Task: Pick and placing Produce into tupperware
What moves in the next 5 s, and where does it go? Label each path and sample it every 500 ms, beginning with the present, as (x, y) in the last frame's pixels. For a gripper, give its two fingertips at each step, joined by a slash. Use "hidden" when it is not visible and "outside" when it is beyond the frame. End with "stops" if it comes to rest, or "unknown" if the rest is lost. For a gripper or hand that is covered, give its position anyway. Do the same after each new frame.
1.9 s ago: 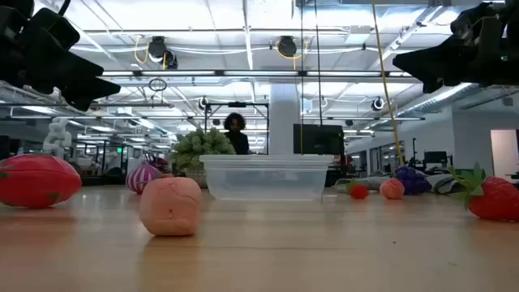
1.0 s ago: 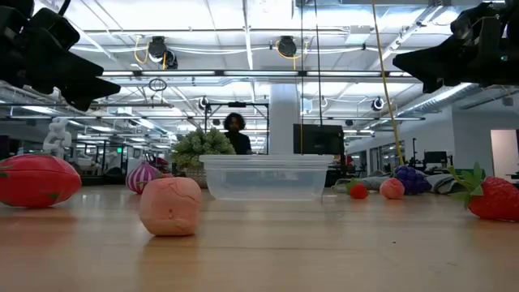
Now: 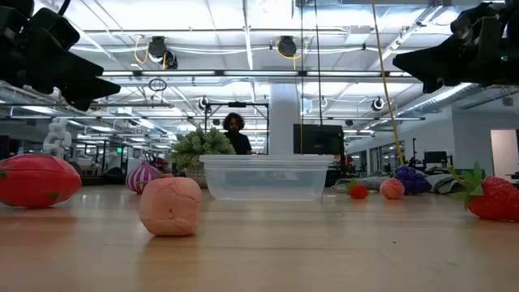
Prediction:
robot's left gripper: (119, 91)/(103, 74) (121, 81)/(105, 63) (125, 55)/(109, 29) (123, 42)/(105, 11) (124, 42)/(106, 14) (126, 35)/(110, 10) (122, 21)/outside (109, 28)/(110, 12) (100, 57)/(106, 48) stops
robot's right gripper: (393, 73)/(392, 75) (393, 73)/(392, 75) (393, 69)/(392, 71) (395, 57)/(393, 60) (395, 54)/(393, 58) (401, 31)/(399, 35) outside (386, 19)/(386, 21) (401, 66)/(400, 67) (405, 83)/(404, 84) (409, 107)/(405, 107)

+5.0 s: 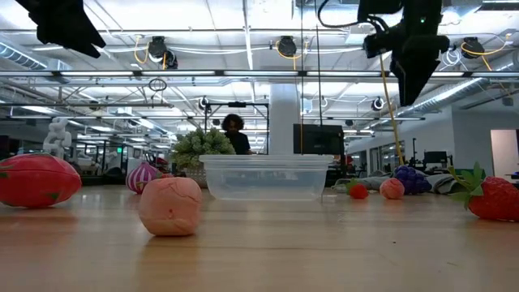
robot's right gripper: (409, 107)/(405, 107) (418, 140)/(411, 140) (414, 160)/(408, 159) (411, 169)/(405, 166) (407, 169)/(401, 167) (411, 170)/(404, 168) (398, 166)/(393, 163) (418, 139)/(412, 140) (429, 136)/(402, 137) (432, 149)/(399, 144) (434, 167)/(401, 159)

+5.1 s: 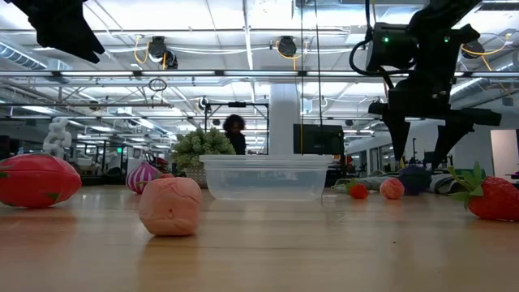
purple toy grapes: (414, 180) (414, 180) (413, 180) (410, 180) (410, 180) (417, 180) (416, 180) (413, 180) (403, 171) (387, 156) (372, 142)
robot's right gripper: (433, 167)/(401, 159) (434, 167)/(401, 159) (437, 173)/(403, 165) (424, 179)/(393, 169) (429, 180)/(398, 170) (436, 186)/(404, 176) (428, 191)/(398, 179) (426, 190)/(398, 177) (422, 188)/(401, 178) (414, 186)/(394, 176) (381, 156)/(365, 144)

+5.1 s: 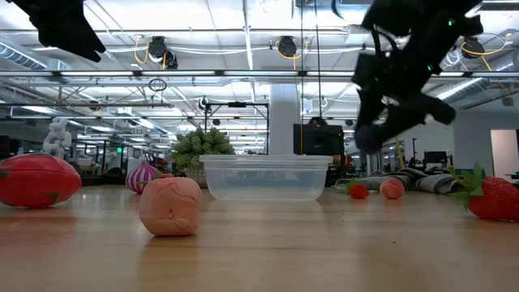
purple toy grapes: (369, 139) (304, 64) (272, 65) (279, 85) (282, 112) (283, 135) (287, 154) (294, 163) stops
robot's left gripper: (101, 61)/(106, 53) (101, 63)/(106, 55) (107, 71)/(112, 66) (109, 74)/(115, 69) (109, 74)/(115, 69) (109, 74)/(115, 68) (114, 71)/(120, 64) stops
robot's right gripper: (367, 142)/(353, 131) (297, 35)/(290, 45) (267, 48)/(266, 60) (271, 64)/(272, 79) (274, 93)/(278, 104) (272, 121)/(276, 129) (278, 145)/(281, 150) (284, 153)/(287, 157) (285, 153)/(287, 157) (279, 146)/(282, 151) (279, 150)/(283, 154)

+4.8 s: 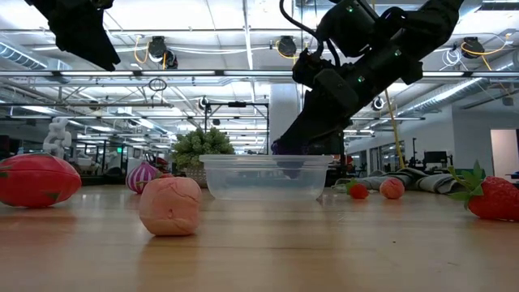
purple toy grapes: (289, 159) (291, 166) (289, 165) (287, 172) (289, 176) stops
robot's right gripper: (280, 147)/(282, 151) (279, 153)/(282, 157) (277, 151)/(280, 155) (277, 151)/(281, 156) (276, 151)/(281, 156) (274, 124)/(273, 131) (339, 86)/(332, 102) (364, 92)/(356, 110) (400, 165)/(397, 171) (394, 167)/(392, 172) (397, 189)/(394, 190)

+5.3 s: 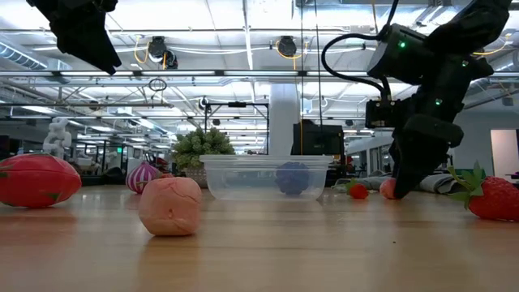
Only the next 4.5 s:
robot's left gripper: (115, 73)/(120, 67) (115, 73)/(120, 67) (115, 73)/(120, 67) (115, 73)/(120, 67) (117, 76)/(123, 70) (120, 81)/(125, 77) stops
robot's right gripper: (397, 200)/(394, 198) (391, 195)/(388, 195) (390, 195)/(388, 195) (387, 190)/(385, 191) (380, 162)/(378, 167) (383, 167)/(382, 171) (383, 166)/(383, 172) (383, 180)/(381, 185) (383, 198)/(381, 200) (382, 199)/(381, 200)

